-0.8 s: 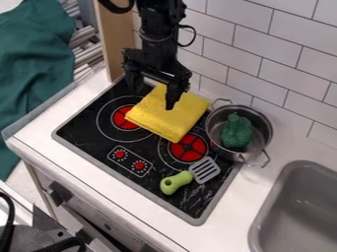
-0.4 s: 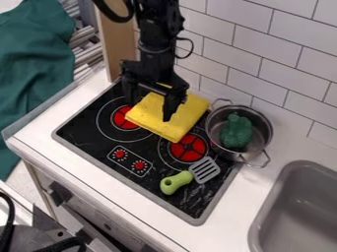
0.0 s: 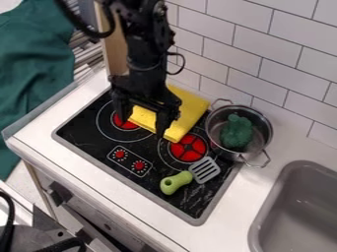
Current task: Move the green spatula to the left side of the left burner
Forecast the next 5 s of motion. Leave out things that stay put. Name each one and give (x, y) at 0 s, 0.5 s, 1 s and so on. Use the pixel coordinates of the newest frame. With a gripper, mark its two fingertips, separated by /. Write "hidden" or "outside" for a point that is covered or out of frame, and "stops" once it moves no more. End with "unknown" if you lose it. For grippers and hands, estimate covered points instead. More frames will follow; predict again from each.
spatula with green handle: (192, 175) (192, 175) (192, 175) (192, 175) (191, 173) (186, 162) (171, 130) (147, 100) (120, 101) (109, 105) (110, 110)
black robot gripper: (123, 122)/(159, 139) (136, 146)/(172, 167) (146, 166)/(180, 190) (149, 183)/(183, 205) (157, 180)/(184, 199) (158, 170)/(180, 185) (148, 141)/(168, 152) (127, 112)/(144, 121) (100, 113)/(118, 119) (89, 117)/(109, 123) (84, 122)/(112, 129)

